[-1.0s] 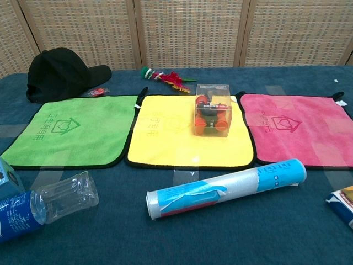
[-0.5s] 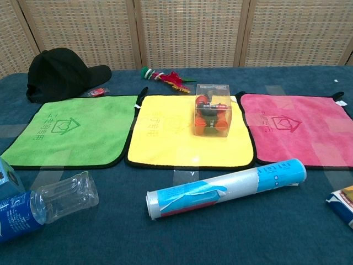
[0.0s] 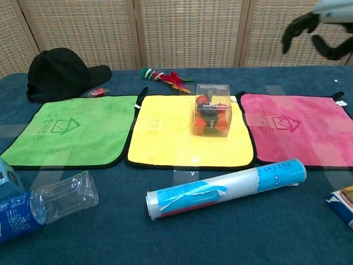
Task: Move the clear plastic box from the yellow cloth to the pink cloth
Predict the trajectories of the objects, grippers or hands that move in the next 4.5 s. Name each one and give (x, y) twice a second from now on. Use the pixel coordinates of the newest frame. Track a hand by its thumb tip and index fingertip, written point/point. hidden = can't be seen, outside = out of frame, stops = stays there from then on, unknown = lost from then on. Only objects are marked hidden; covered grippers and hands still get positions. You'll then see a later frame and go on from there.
clear plastic box with orange and black capsules: (212, 110) (212, 110) (212, 110) (213, 111) (225, 113) (239, 115) (260, 119) (277, 126) (299, 131) (301, 131)
five-fingered robot hand: (315, 38)/(285, 53) (217, 57)/(203, 72) (179, 84)/(171, 97) (187, 97)/(188, 113) (202, 100)/(204, 117) (215, 102)/(218, 118) (231, 105)/(236, 119) (247, 108)/(252, 119) (278, 104)/(269, 111) (293, 68)/(276, 71)

